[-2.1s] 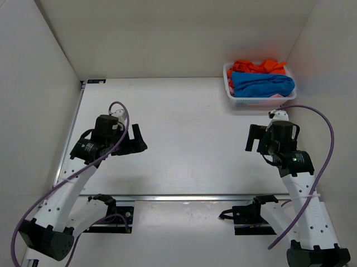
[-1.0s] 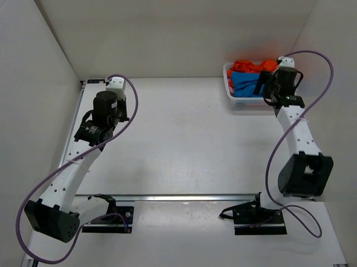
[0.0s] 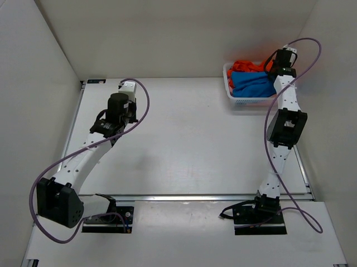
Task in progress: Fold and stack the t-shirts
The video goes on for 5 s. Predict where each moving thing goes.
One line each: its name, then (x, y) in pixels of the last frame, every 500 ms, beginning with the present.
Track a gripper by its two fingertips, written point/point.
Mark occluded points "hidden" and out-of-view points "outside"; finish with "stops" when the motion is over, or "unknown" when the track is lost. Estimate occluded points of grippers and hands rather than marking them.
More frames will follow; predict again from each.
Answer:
blue t-shirt: (259, 85) (248, 64) (191, 138) (190, 144) (190, 144) (192, 144) (191, 143) (191, 144) (194, 144) (191, 145) (187, 144)
robot's left gripper: (133, 111)/(133, 111) (131, 114)/(131, 114) (130, 124)/(132, 124) (154, 145)/(158, 145) (178, 158)/(183, 159) (188, 159)/(189, 159) (169, 151)/(169, 151) (169, 157)/(175, 158) (178, 157)/(181, 157) (148, 149)/(148, 149) (115, 132)/(115, 132)
robot's right gripper: (274, 77)/(274, 77) (255, 52)/(255, 52) (192, 115)/(206, 112) (204, 136)/(217, 134) (212, 161)/(222, 161) (214, 164)/(214, 164) (218, 153)/(218, 153) (218, 166)/(218, 166) (217, 165)/(217, 165) (234, 159)/(234, 159) (254, 143)/(254, 143)

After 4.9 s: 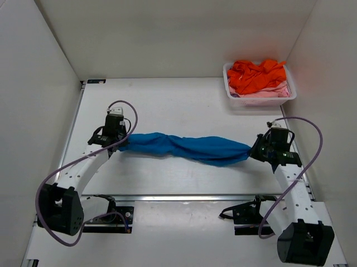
blue t-shirt: (185, 148) (191, 133) (192, 129) (186, 145) (185, 146) (185, 146) (185, 146) (185, 146) (185, 146) (175, 143) (170, 132)
robot's left gripper: (123, 139)/(123, 139) (99, 106)/(99, 106) (91, 105)/(91, 105) (118, 131)/(124, 130) (117, 138)/(126, 137) (121, 145)/(130, 144) (121, 145)/(130, 144) (121, 145)/(130, 144) (127, 144)/(127, 144) (121, 116)/(121, 116) (99, 98)/(99, 98)
robot's right gripper: (248, 152)/(248, 152) (272, 125)/(272, 125) (283, 109)/(283, 109) (243, 120)/(255, 123) (238, 140)/(245, 142) (219, 172)/(227, 175) (216, 180)/(217, 180) (220, 177)/(220, 177) (220, 175)/(220, 175) (223, 146)/(223, 146) (254, 119)/(254, 119)

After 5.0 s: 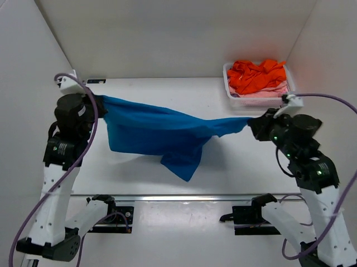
blue t-shirt: (169, 131) (187, 143) (177, 145) (173, 132) (171, 127) (171, 127) (171, 127) (171, 127) (171, 124) (170, 103) (182, 114)
robot's left gripper: (100, 98)/(100, 98) (92, 111)/(92, 111) (118, 116)/(118, 116) (103, 117)/(114, 112) (103, 147)/(117, 143) (111, 156)/(116, 155) (110, 157)/(121, 155) (107, 164)/(122, 162) (118, 162)/(118, 162) (105, 89)/(105, 89) (99, 77)/(99, 77)
robot's right gripper: (250, 120)/(250, 120) (283, 103)/(283, 103) (213, 66)/(213, 66) (207, 82)/(221, 79) (211, 137)/(225, 136) (210, 154)/(224, 155) (207, 165)/(220, 166) (200, 166)/(211, 166) (208, 166)/(208, 166) (232, 102)/(232, 102) (277, 63)/(277, 63)

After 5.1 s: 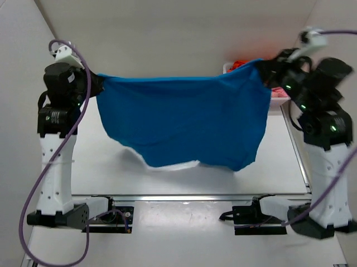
blue t-shirt: (184, 117) (160, 108) (164, 111) (174, 125) (173, 134) (173, 134) (173, 132) (173, 132) (173, 133) (172, 137) (171, 139)
robot's left gripper: (101, 79)/(101, 79) (100, 66)/(100, 66) (95, 83)/(95, 83) (114, 149)/(114, 149) (115, 158)/(115, 158) (115, 160)/(116, 160) (114, 156)/(118, 154) (111, 154)/(120, 151) (119, 157)/(126, 156) (115, 162)/(122, 161) (114, 130)/(127, 129)
robot's right gripper: (256, 62)/(256, 62) (220, 53)/(220, 53) (235, 65)/(235, 65) (228, 149)/(228, 149) (224, 160)/(224, 160) (219, 146)/(219, 146) (215, 133)/(215, 133) (216, 124)/(220, 124) (214, 145)/(216, 145) (213, 156)/(216, 156) (206, 125)/(216, 123)

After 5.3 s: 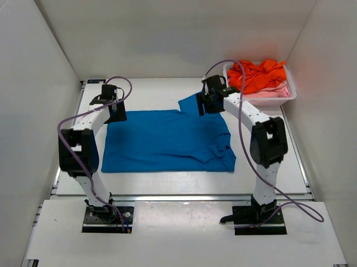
blue t-shirt: (171, 139) (171, 139) (171, 139) (171, 139) (171, 139) (172, 137) (172, 143) (172, 148) stops
robot's left gripper: (109, 122)/(123, 120) (104, 116)/(118, 114) (103, 114)/(116, 112) (114, 113)/(114, 113) (115, 113)/(115, 113) (113, 116)/(113, 116) (109, 129)/(109, 129) (110, 138)/(110, 138) (107, 142)/(107, 142) (102, 145)/(114, 142) (123, 147)/(131, 147)
robot's right gripper: (201, 114)/(212, 112) (201, 96)/(213, 94) (201, 101)/(213, 99) (201, 102)/(214, 100) (207, 102)/(207, 102) (208, 91)/(208, 91) (209, 115)/(209, 115) (219, 124)/(219, 124) (222, 137)/(222, 137) (219, 153)/(222, 152) (215, 152)/(215, 152)

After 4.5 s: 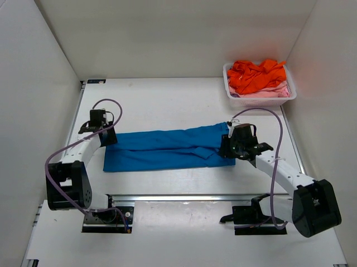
blue t-shirt: (172, 149) (171, 147) (172, 147) (172, 147) (172, 147) (172, 147) (172, 145) (169, 141) (172, 140) (178, 142) (180, 143)
robot's left gripper: (102, 145)/(114, 142) (123, 147)/(131, 147) (140, 162)/(145, 163) (145, 145)/(152, 145) (168, 108)/(174, 108) (186, 117)/(190, 117) (181, 115)/(184, 115) (163, 108)/(166, 108) (159, 107)/(162, 107) (153, 106)/(160, 105) (149, 165)/(159, 165)
robot's right gripper: (219, 153)/(222, 152) (215, 152)/(215, 152) (199, 108)/(199, 108) (210, 102)/(210, 102) (188, 152)/(188, 152) (162, 173)/(162, 173) (164, 172)/(164, 172) (176, 167)/(176, 167) (190, 163)/(190, 163) (201, 165)/(202, 164) (198, 173)/(205, 171)

